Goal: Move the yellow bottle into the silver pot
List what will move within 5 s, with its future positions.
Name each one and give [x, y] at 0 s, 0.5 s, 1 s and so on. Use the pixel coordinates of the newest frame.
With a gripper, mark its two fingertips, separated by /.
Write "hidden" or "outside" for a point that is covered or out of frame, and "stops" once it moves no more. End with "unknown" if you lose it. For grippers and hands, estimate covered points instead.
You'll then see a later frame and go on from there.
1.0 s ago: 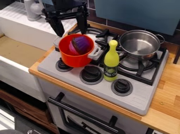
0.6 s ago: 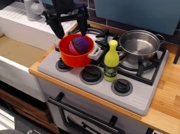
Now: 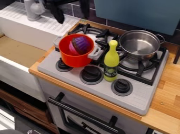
yellow olive oil bottle: [111, 63] [111, 63] [111, 63] [111, 63] [115, 57] [119, 50] [125, 43] [132, 34] [136, 30] [136, 31] [133, 33]
black robot gripper: [61, 23]/[86, 18] [84, 34]/[112, 29] [97, 44]/[126, 40] [99, 56]/[126, 55] [105, 51]/[128, 51] [113, 43]/[130, 43] [120, 35]/[134, 34] [128, 27]/[141, 26] [134, 23]/[145, 21] [133, 25]/[146, 23] [130, 26]/[150, 22]

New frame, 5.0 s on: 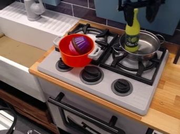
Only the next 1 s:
yellow olive oil bottle: [133, 33] [133, 36] [134, 37]
black robot gripper: [130, 26]/[150, 22] [128, 25]/[152, 20] [126, 24]/[151, 20]

